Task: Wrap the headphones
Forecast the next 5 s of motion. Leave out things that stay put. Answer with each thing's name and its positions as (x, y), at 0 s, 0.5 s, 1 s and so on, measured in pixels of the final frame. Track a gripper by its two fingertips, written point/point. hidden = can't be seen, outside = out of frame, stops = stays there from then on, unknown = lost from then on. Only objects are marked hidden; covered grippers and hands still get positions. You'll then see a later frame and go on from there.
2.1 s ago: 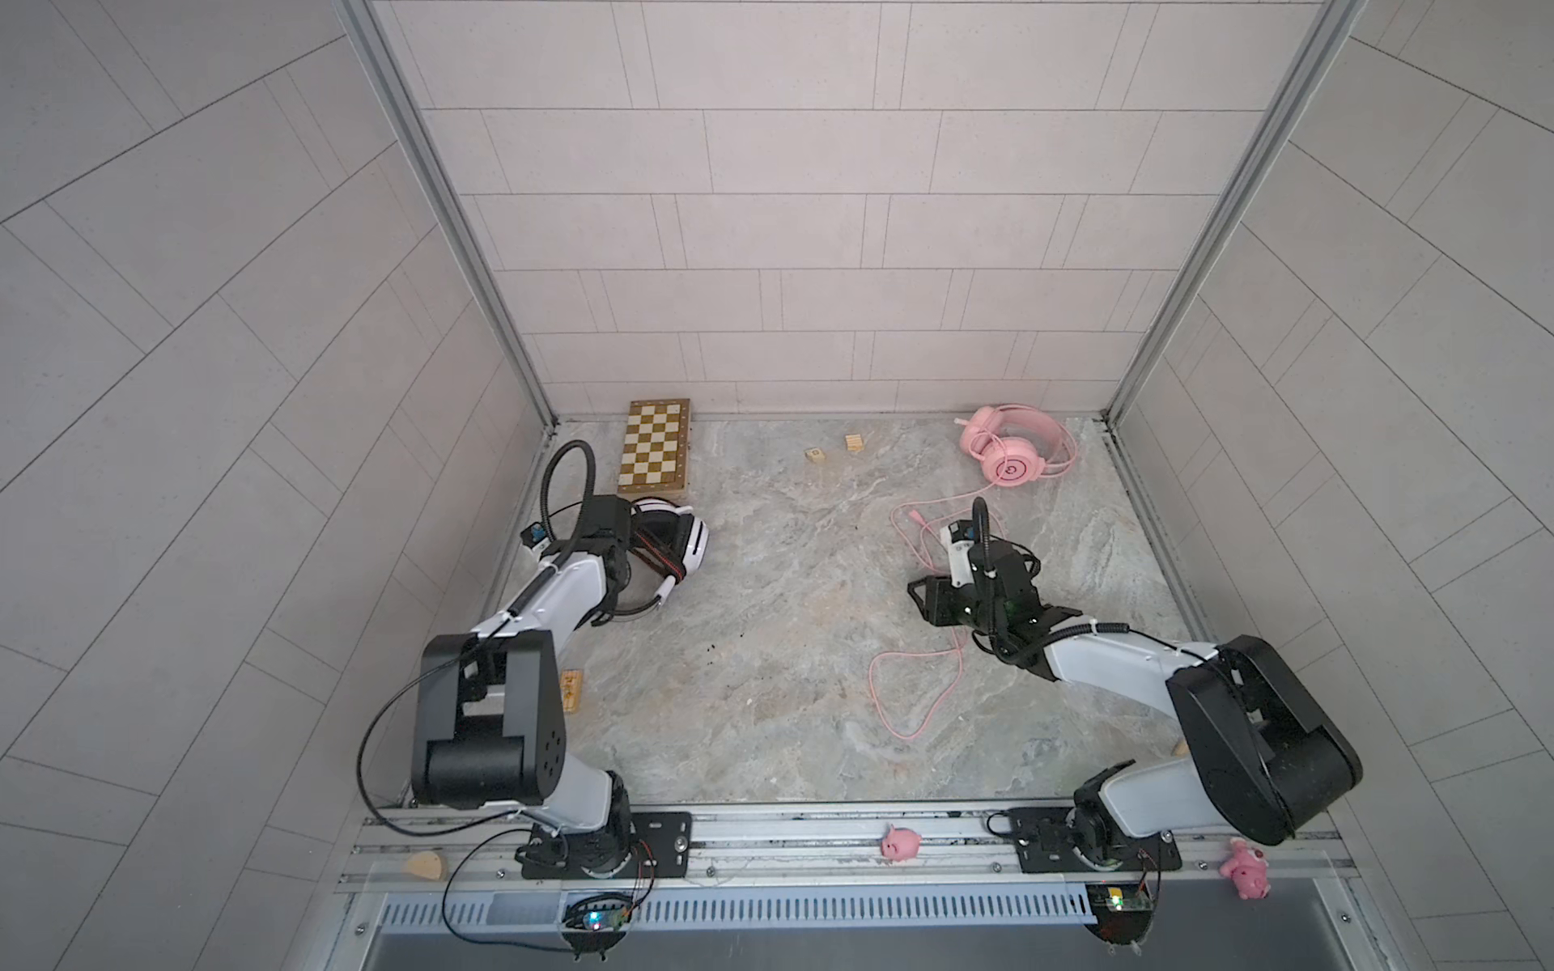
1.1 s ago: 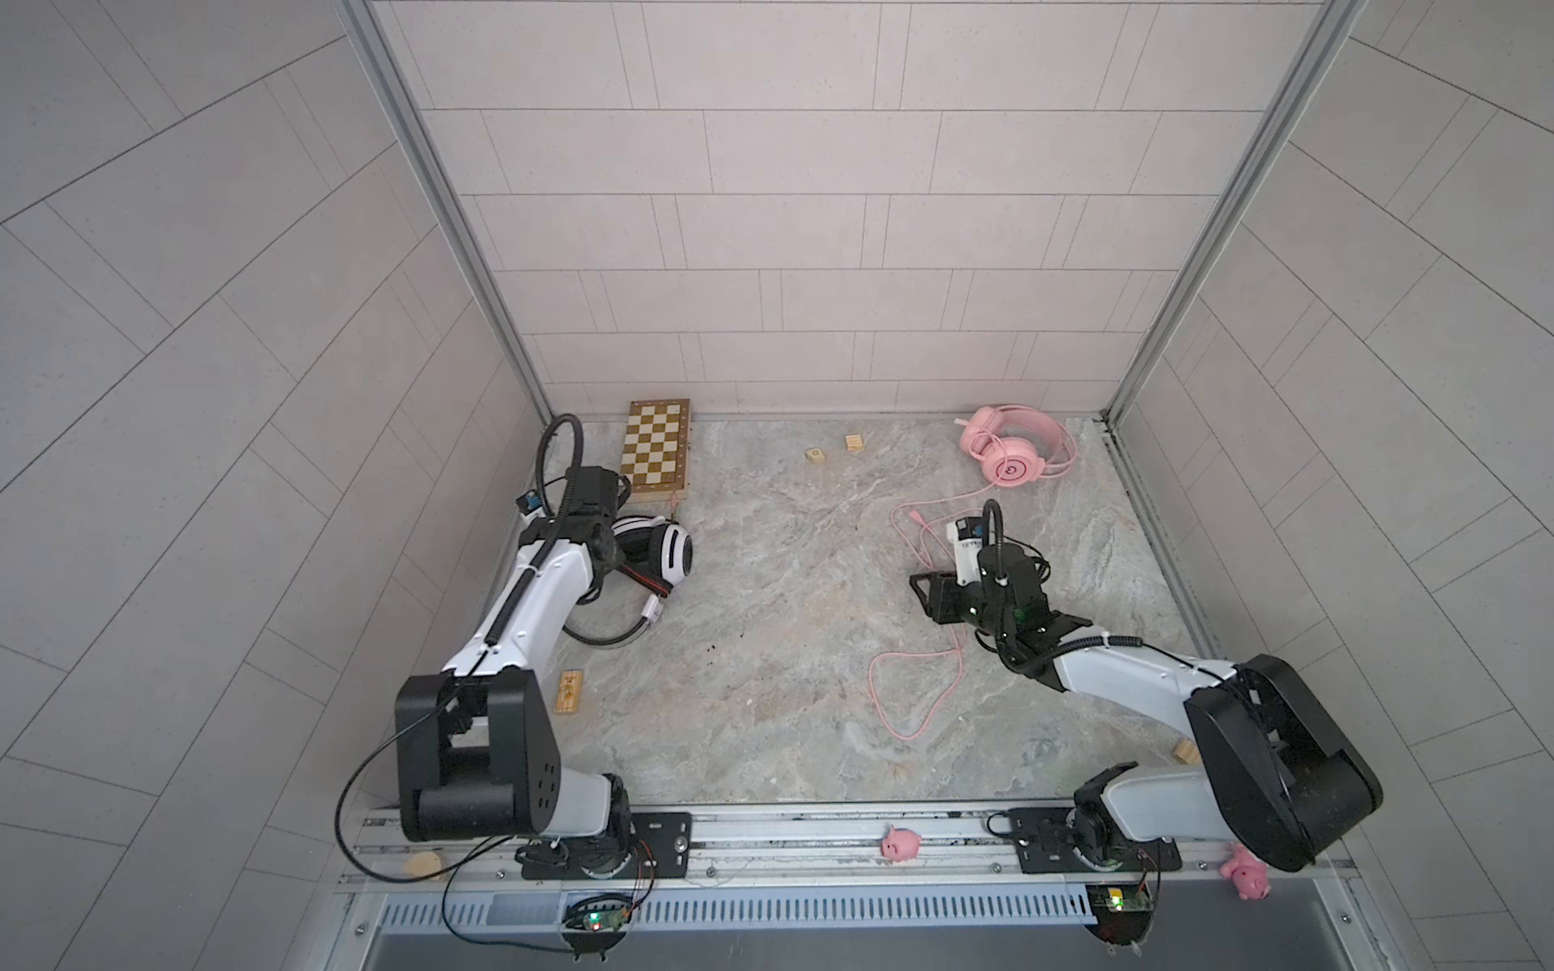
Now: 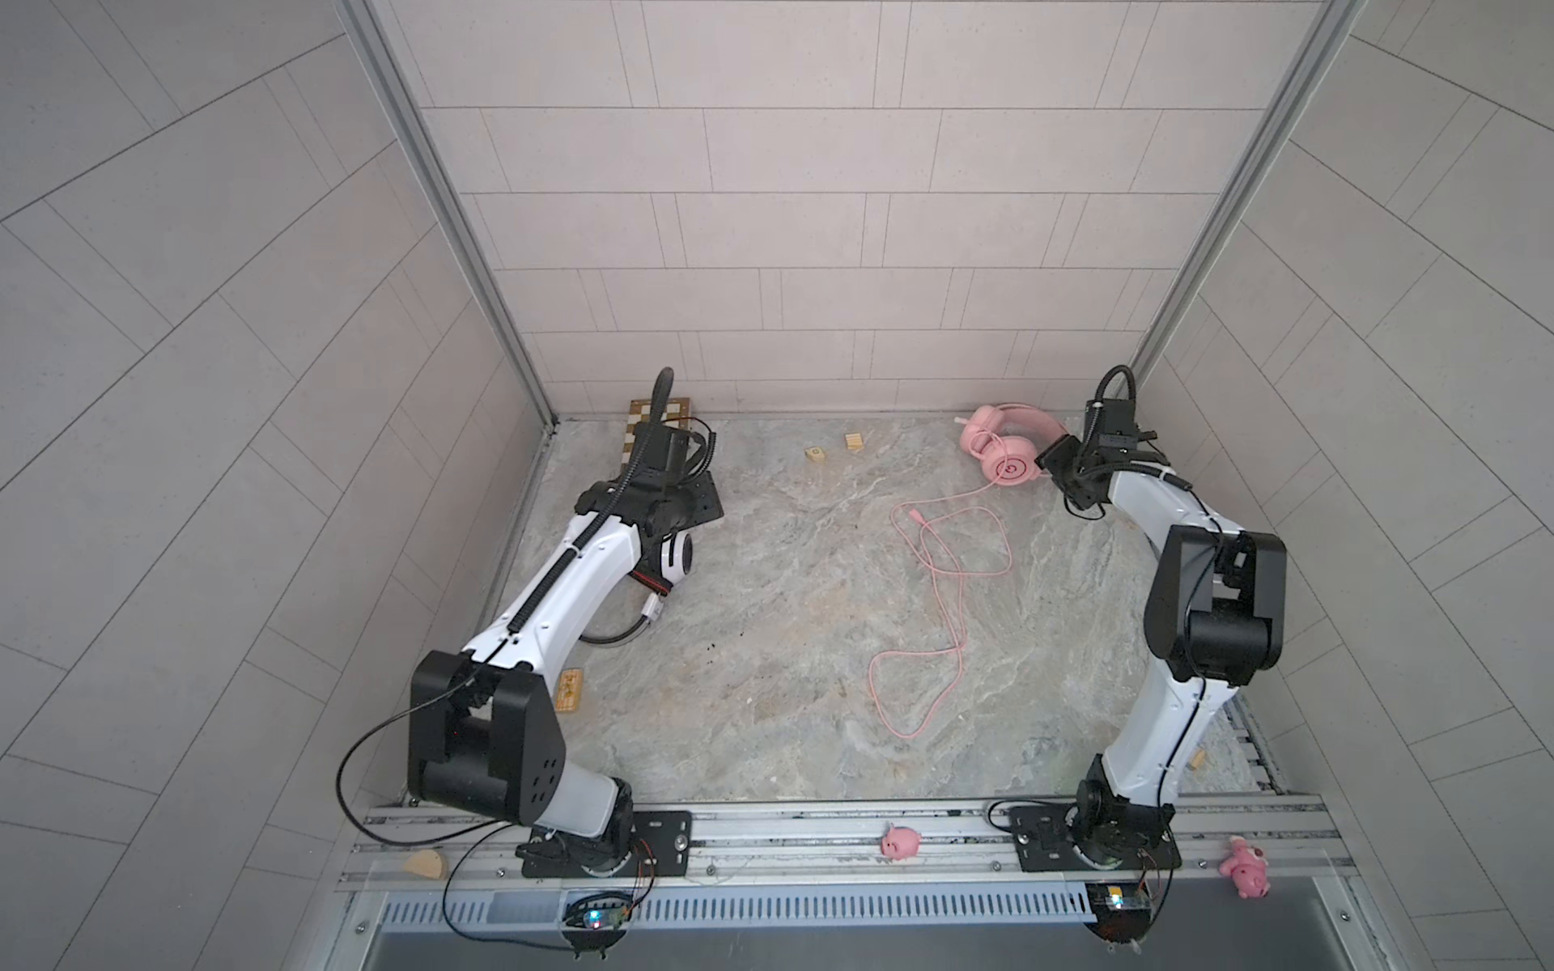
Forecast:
pink headphones with cable: (1013, 447) (1013, 447) (1012, 454) (999, 465) (938, 480) (866, 574) (858, 596) (846, 606) (834, 614) (825, 621) (796, 572)
left gripper: (711, 490)/(724, 515) (710, 492)/(722, 516) (706, 493)/(718, 516) (705, 491)/(716, 514) (730, 485)/(737, 509) (785, 489)/(792, 503) (827, 534)/(828, 550) (834, 547)/(822, 569) (826, 554)/(812, 576) (817, 564)/(807, 578) (775, 536)/(770, 546)
right gripper: (1039, 452)/(1051, 471) (1041, 450)/(1050, 463) (1043, 456)/(1049, 466) (1033, 465)/(1038, 474) (972, 475)/(977, 484) (891, 550)/(898, 558) (885, 574)/(890, 584) (873, 586)/(877, 596) (860, 596)/(865, 606) (848, 603)/(858, 619) (881, 550)/(889, 588)

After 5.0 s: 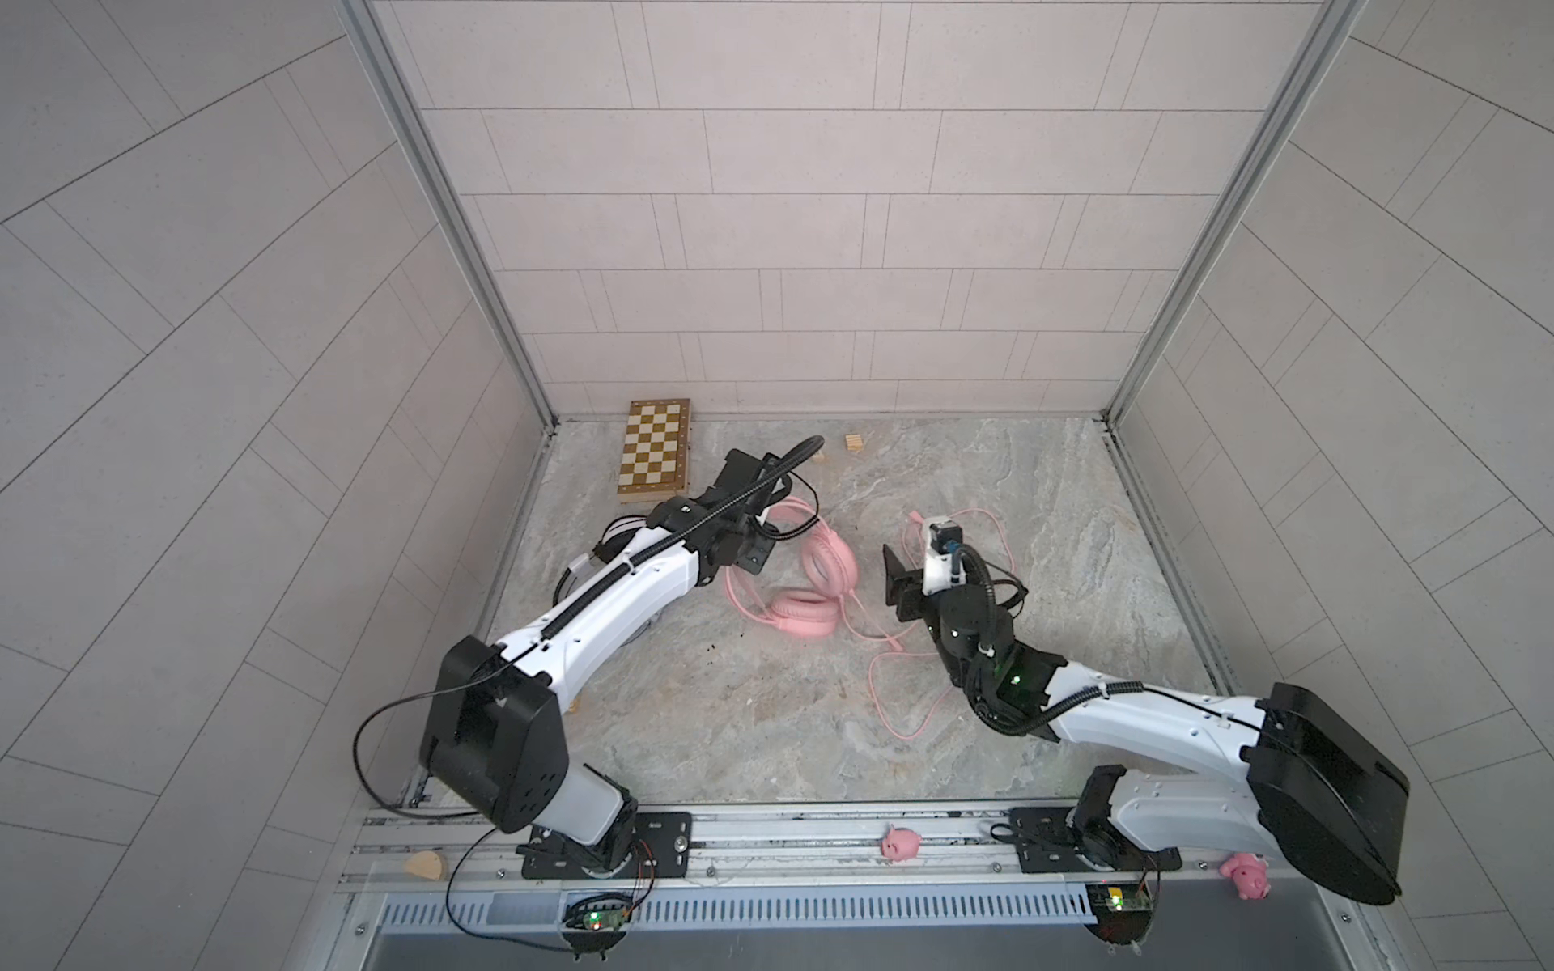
pink headphones with cable: (794, 568) (758, 529) (731, 500) (722, 491) (725, 486) (726, 476) (726, 459) (719, 443) (686, 433) (658, 433) (693, 459)
left gripper: (772, 534)/(767, 544) (714, 514)/(713, 524) (671, 498)/(672, 507) (656, 487)/(659, 497) (659, 482)/(662, 491) (665, 473)/(668, 481) (672, 457)/(675, 464) (666, 445)/(669, 452) (634, 443)/(638, 451) (611, 452)/(616, 459) (645, 469)/(650, 477)
right gripper: (884, 546)/(891, 585) (888, 542)/(897, 574) (885, 538)/(895, 564) (870, 543)/(880, 560) (857, 542)/(863, 553) (850, 554)/(853, 562) (826, 577)/(828, 584) (802, 609)/(805, 615) (807, 622)/(809, 627) (819, 608)/(822, 615) (854, 554)/(858, 562)

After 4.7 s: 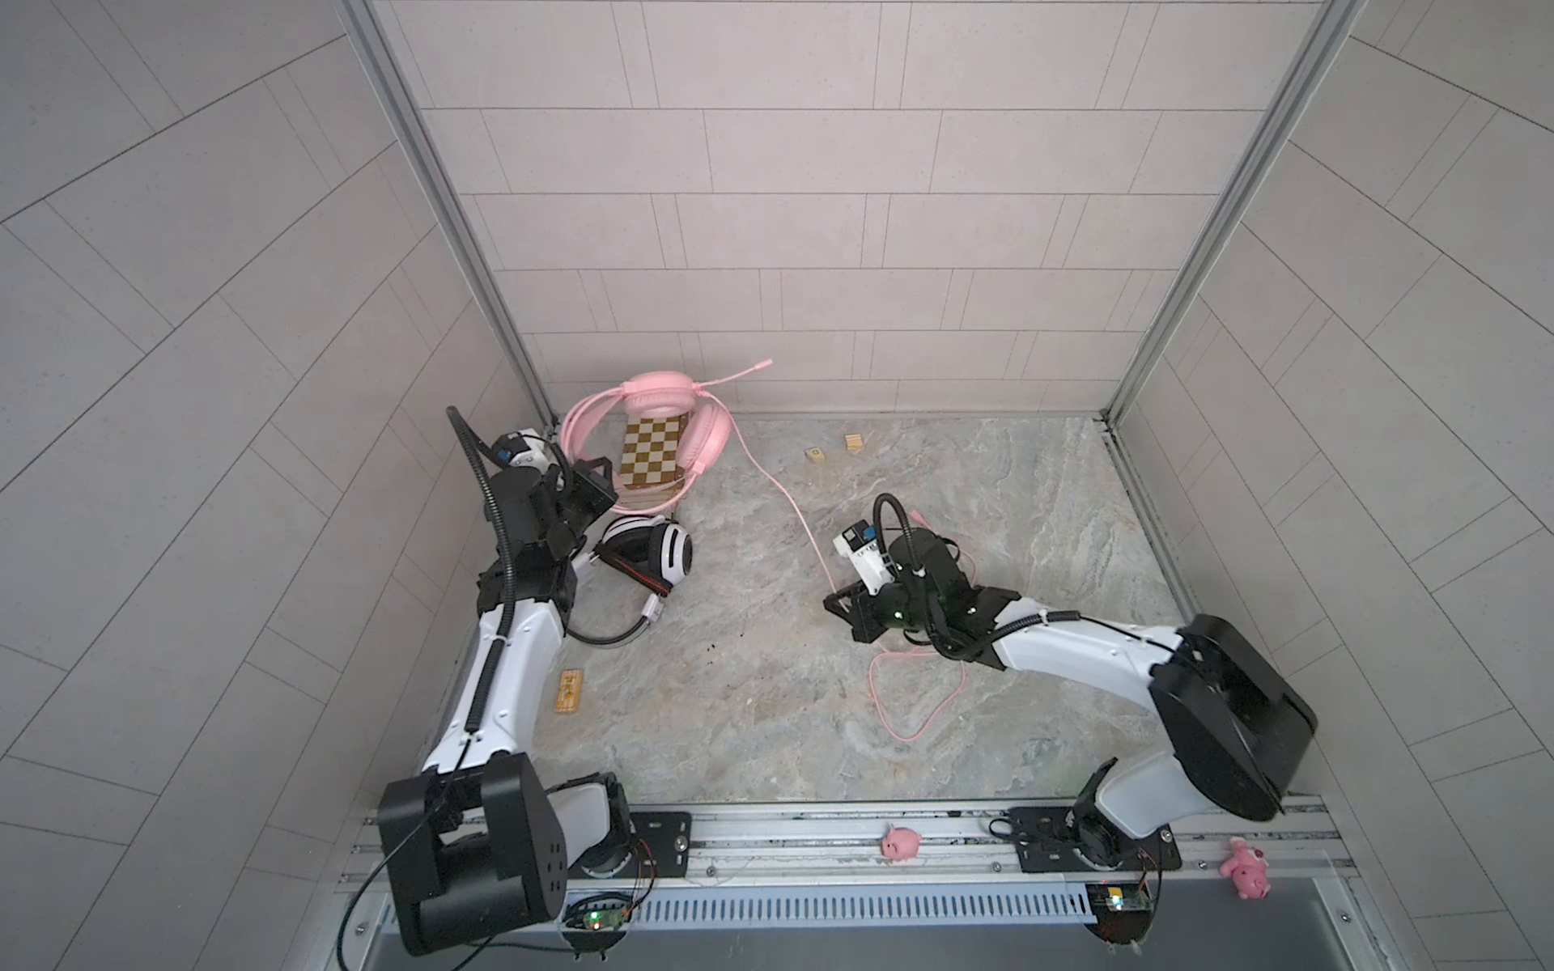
pink headphones with cable: (651, 435) (721, 476) (733, 504) (772, 537) (817, 571) (862, 604) (881, 580) (869, 512) (860, 502) (825, 478) (765, 466)
left gripper: (607, 456)/(612, 464) (670, 478)/(675, 485) (690, 496)/(693, 506) (733, 518)/(735, 527) (782, 541)/(783, 549) (830, 563)/(830, 570) (847, 539)/(847, 546) (818, 483)/(818, 490) (809, 478)/(811, 485) (775, 461)/(777, 469) (719, 461)/(724, 469)
right gripper: (823, 600)/(825, 607) (874, 524)/(879, 532) (929, 498)/(934, 505) (923, 478)/(928, 485) (902, 458)/(907, 466) (881, 439)/(886, 447) (896, 488)/(901, 495) (869, 512)/(872, 519) (845, 534)/(847, 541) (825, 580)/(828, 587) (809, 617)/(811, 624)

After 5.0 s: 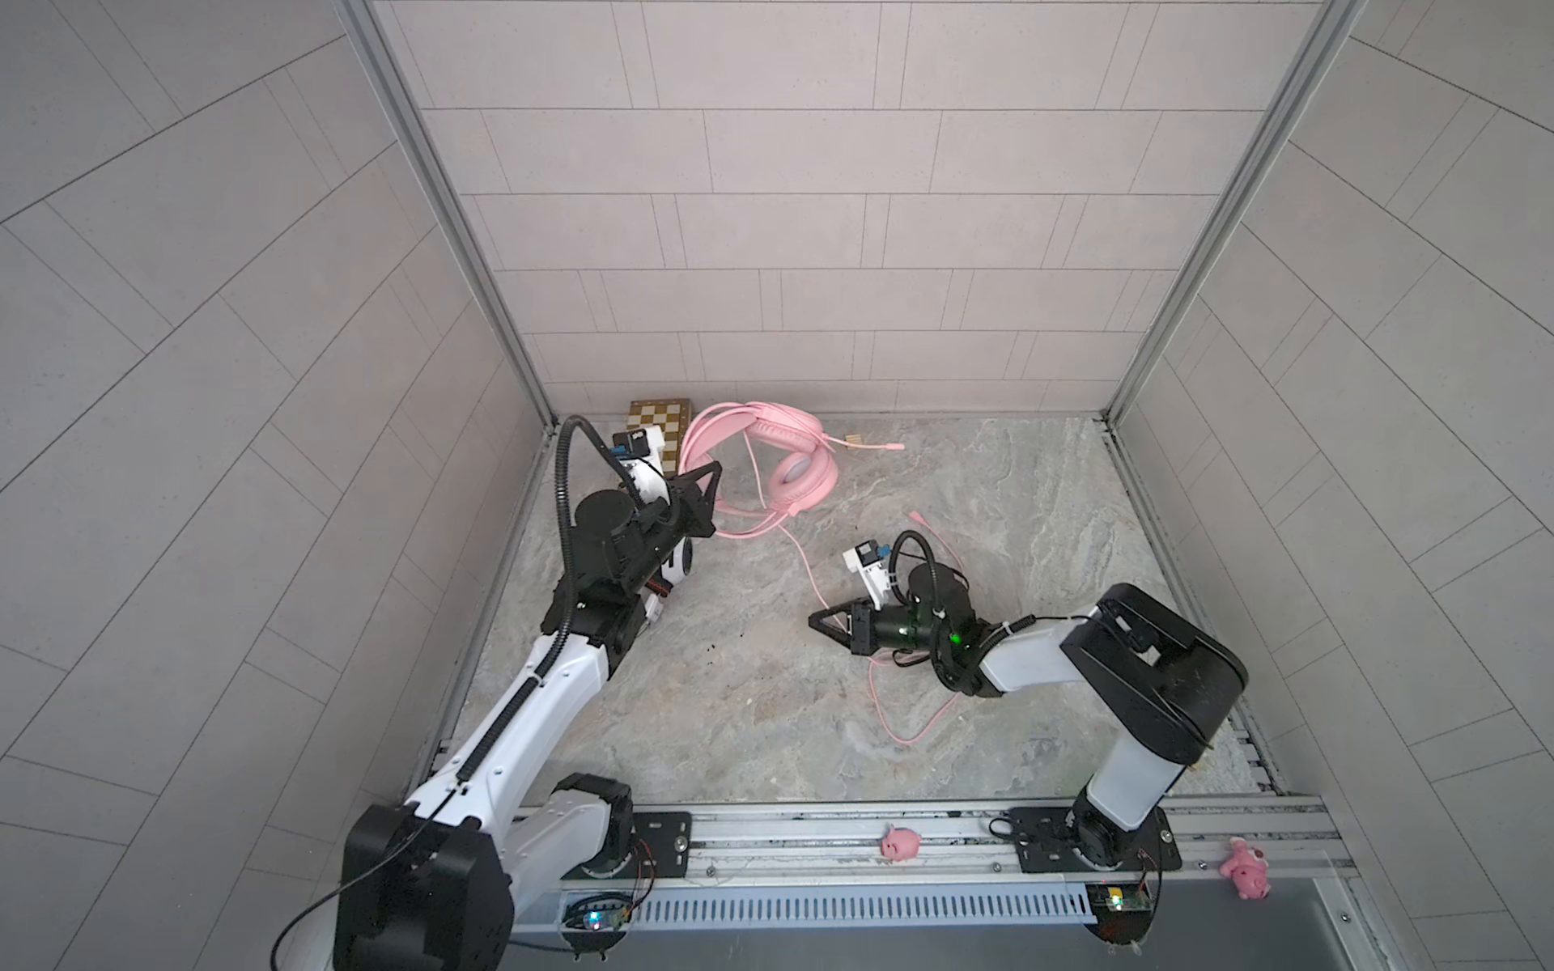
pink headphones with cable: (765, 466) (741, 473) (755, 494) (784, 503) (815, 502) (818, 494) (805, 510) (795, 524) (791, 520) (790, 505) (789, 489)
left gripper: (719, 461)/(724, 469) (697, 471)/(702, 478) (707, 485)/(712, 492) (744, 494)/(749, 502) (768, 499)/(773, 506) (770, 496)/(775, 503) (770, 510)/(775, 518) (766, 522)/(771, 529) (760, 514)/(764, 521) (752, 493)/(755, 500) (744, 472)/(747, 479)
right gripper: (809, 617)/(811, 624) (809, 607)/(811, 614) (851, 579)/(854, 586) (873, 548)/(878, 555) (899, 541)/(904, 546) (908, 516)/(913, 523) (944, 498)/(949, 505) (949, 500)/(961, 509) (930, 513)/(945, 527) (898, 531)/(915, 551) (865, 549)/(884, 575)

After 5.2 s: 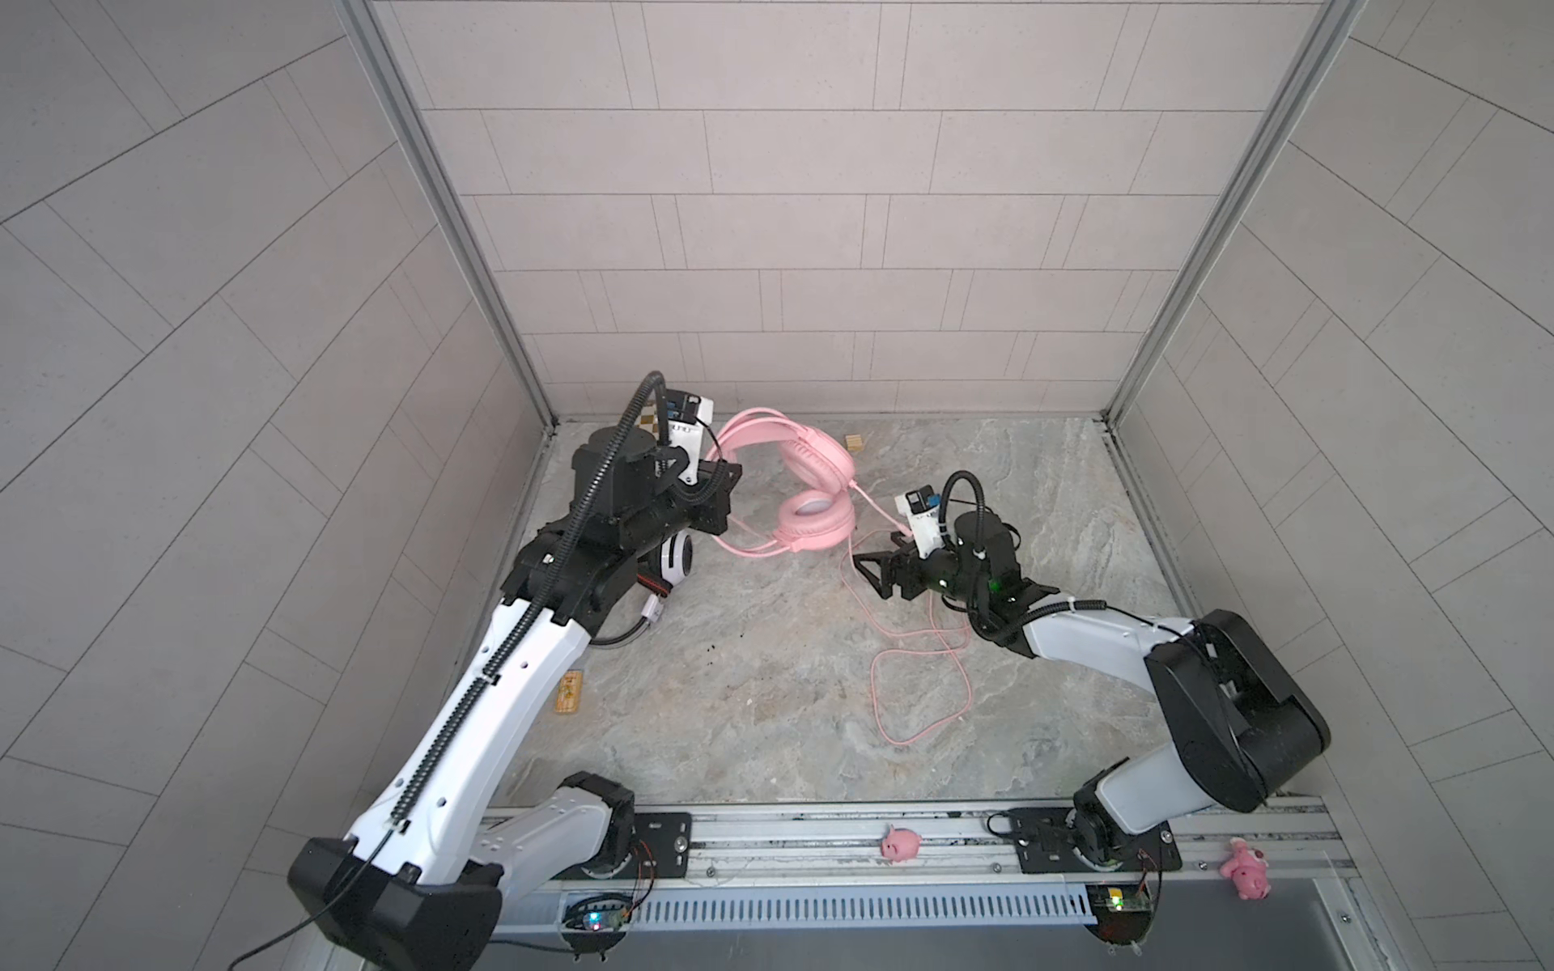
pink headphones with cable: (789, 483) (782, 470) (783, 465) (773, 450) (750, 431) (769, 482) (819, 558) (851, 586) (864, 583) (876, 569) (888, 542)
left gripper: (741, 464)/(743, 471) (730, 453)/(732, 460) (730, 449)/(733, 456) (722, 438)/(725, 446) (699, 425)/(704, 432) (728, 465)/(731, 474) (788, 521)/(789, 529) (824, 546)/(824, 553) (843, 553)/(843, 561) (854, 537)/(854, 544) (862, 510)/(862, 518)
right gripper: (852, 556)/(872, 585) (858, 556)/(885, 587) (857, 559)/(885, 591) (832, 579)/(850, 599) (829, 591)/(834, 598) (861, 545)/(866, 552) (880, 510)/(885, 517) (883, 502)/(887, 509) (891, 498)/(894, 505) (908, 486)/(910, 494) (898, 486)/(901, 493)

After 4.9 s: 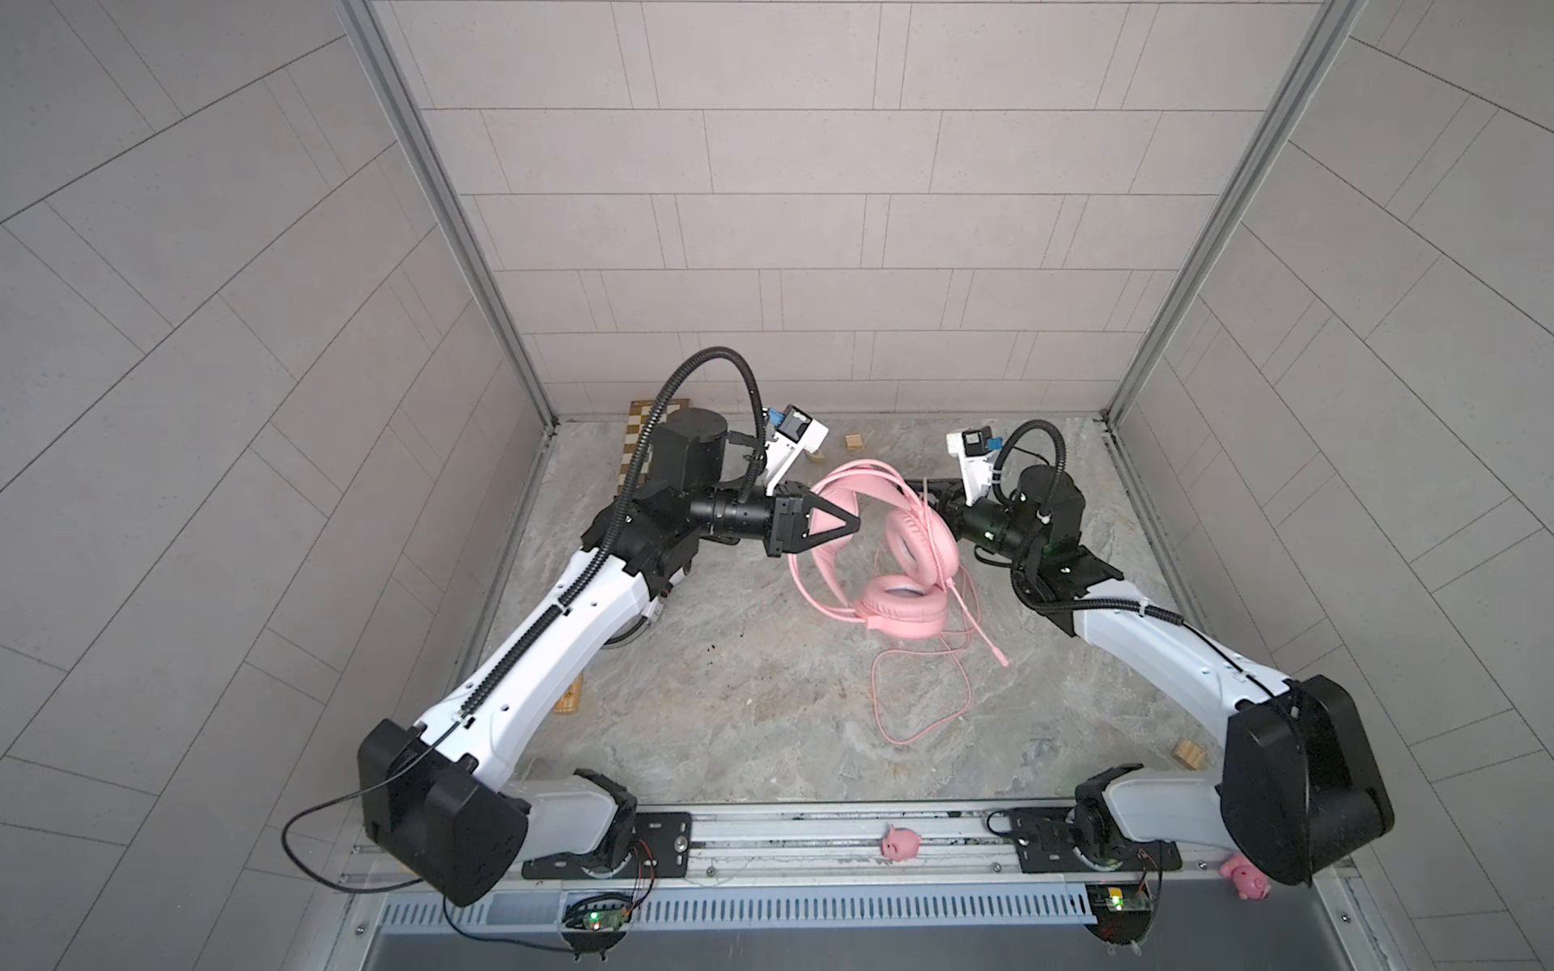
pink headphones with cable: (881, 551) (913, 505) (912, 457) (880, 419) (847, 426) (845, 470) (861, 507) (867, 523) (867, 519) (864, 519) (850, 544)
left gripper: (860, 519)/(860, 527) (874, 473)/(874, 481) (868, 433)/(869, 440) (839, 405)/(842, 413) (814, 412)/(819, 419) (818, 445)/(822, 452) (840, 475)/(845, 482) (850, 501)/(855, 508) (849, 513)/(854, 520) (846, 520)/(851, 527) (841, 536)/(844, 543)
right gripper: (906, 481)/(908, 488) (869, 507)/(872, 515) (862, 515)/(865, 522) (846, 544)/(848, 551) (856, 571)/(859, 578) (889, 560)/(892, 568) (937, 537)/(941, 544) (941, 521)/(946, 528) (941, 509)/(945, 517) (957, 515)/(962, 522) (971, 505)/(976, 512)

